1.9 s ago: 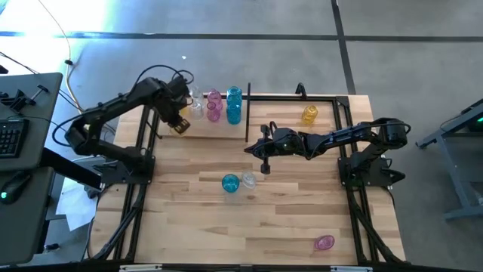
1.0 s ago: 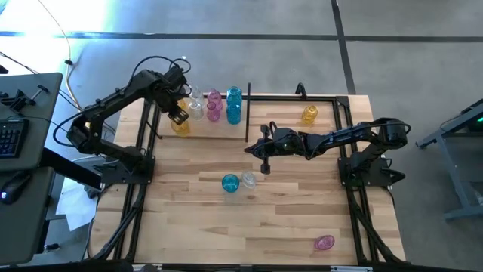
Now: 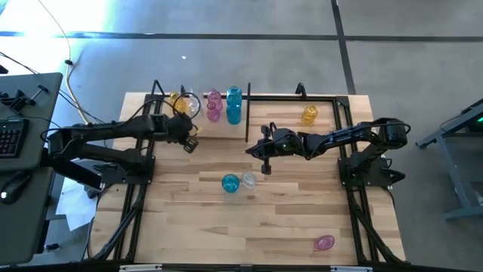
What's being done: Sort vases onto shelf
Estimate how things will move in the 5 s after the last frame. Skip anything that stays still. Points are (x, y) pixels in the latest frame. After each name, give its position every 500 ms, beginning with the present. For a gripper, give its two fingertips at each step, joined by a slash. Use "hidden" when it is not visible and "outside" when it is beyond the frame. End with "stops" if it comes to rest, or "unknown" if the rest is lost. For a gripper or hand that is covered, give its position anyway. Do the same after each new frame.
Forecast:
wide amber glass vase: (180, 126) (181, 125) (182, 125) (180, 121) (178, 118) (178, 117) (177, 116) (176, 115) stops
robot's left gripper: (188, 134)/(188, 134) (183, 127)/(183, 127) (179, 134)/(179, 134) (177, 126)/(177, 126) (176, 122)/(176, 122) (185, 122)/(185, 122) (183, 121)/(183, 121) (180, 117)/(180, 117) (181, 115)/(181, 115) (174, 124)/(174, 124) (171, 118)/(171, 118)

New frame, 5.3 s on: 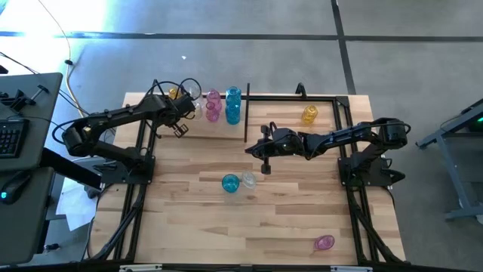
teal glass vase: (230, 184) (230, 184) (230, 184) (230, 184) (230, 184) (230, 184) (230, 182) (225, 175) (223, 157) (223, 135) (224, 123)
robot's left gripper: (171, 116)/(171, 116) (174, 118)/(174, 118) (207, 135)/(207, 135) (209, 148)/(209, 148) (208, 147)/(208, 147) (208, 148)/(208, 148) (208, 148)/(208, 148) (208, 147)/(208, 147) (204, 133)/(204, 133) (202, 129)/(202, 129) (202, 129)/(202, 129)
robot's right gripper: (245, 152)/(245, 152) (245, 151)/(245, 151) (245, 152)/(245, 152) (242, 168)/(242, 167) (235, 185)/(236, 170) (227, 188)/(229, 174) (227, 184)/(229, 175) (224, 180)/(226, 174) (215, 136)/(218, 132) (219, 121)/(222, 116) (218, 123)/(221, 118)

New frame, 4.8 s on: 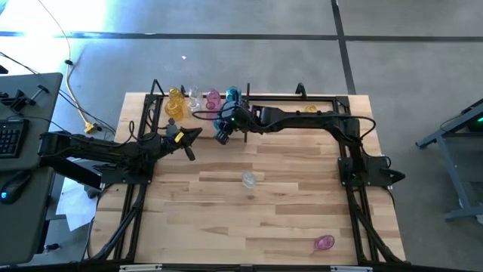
teal glass vase: (223, 122) (226, 124) (229, 126) (232, 127) stops
robot's right gripper: (218, 121)/(221, 116) (221, 122)/(225, 118) (223, 122)/(226, 118) (224, 122)/(227, 118) (224, 124)/(229, 118) (223, 124)/(230, 116) (224, 124)/(231, 116) (224, 122)/(231, 114) (225, 121)/(229, 112) (236, 135)/(236, 134) (237, 133)/(237, 133)

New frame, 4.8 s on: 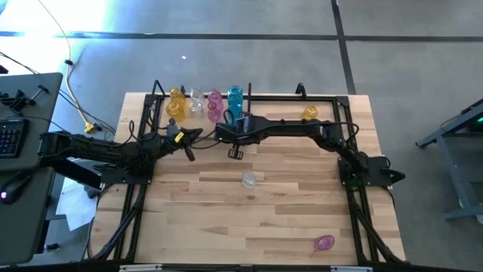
robot's left gripper: (202, 130)/(202, 130) (202, 130)/(202, 130) (202, 130)/(202, 130) (203, 130)/(203, 130) (205, 135)/(205, 135) (206, 137)/(206, 137) stops
robot's right gripper: (237, 135)/(237, 135) (237, 132)/(237, 132) (237, 138)/(237, 138) (239, 111)/(239, 111) (237, 113)/(237, 113) (247, 146)/(247, 146) (286, 192)/(286, 192) (318, 241)/(326, 234) (323, 247)/(332, 239) (325, 248)/(330, 243) (315, 240)/(318, 235)

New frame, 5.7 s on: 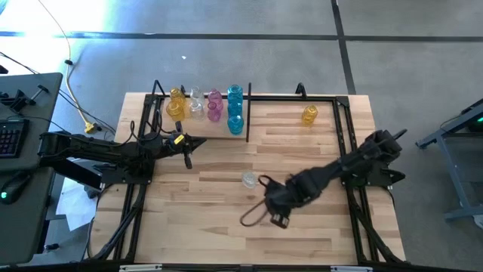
pink glass vase: hidden (230, 186) (224, 163) (224, 165) (225, 165) stops
robot's left gripper: (206, 139)/(206, 139) (206, 139)/(206, 139) (206, 140)/(206, 140) (206, 140)/(206, 140) (206, 140)/(206, 140) (206, 140)/(206, 140) (207, 142)/(207, 142) (207, 145)/(207, 145) (207, 143)/(207, 144) (210, 146)/(211, 151) (224, 151)/(228, 161)
robot's right gripper: (278, 209)/(280, 203) (235, 186)/(235, 180) (227, 162)/(230, 158) (228, 166)/(232, 162) (228, 166)/(233, 160) (227, 166)/(233, 158) (232, 163)/(232, 162) (211, 174)/(212, 174) (217, 165)/(217, 165) (246, 140)/(246, 140) (261, 134)/(261, 134)

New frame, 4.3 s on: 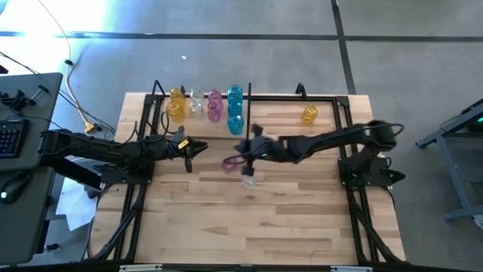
pink glass vase: (229, 165) (229, 164) (228, 164) (227, 164) (227, 164) (225, 161) (216, 153) (210, 149) stops
robot's left gripper: (207, 144)/(208, 146) (219, 150)/(221, 158) (229, 153)/(233, 163) (228, 156)/(232, 167) (228, 158)/(230, 164) (224, 156)/(225, 162) (219, 150)/(219, 152) (216, 149)/(216, 151) (209, 144)/(210, 148) stops
robot's right gripper: (233, 150)/(233, 150) (260, 133)/(260, 133) stops

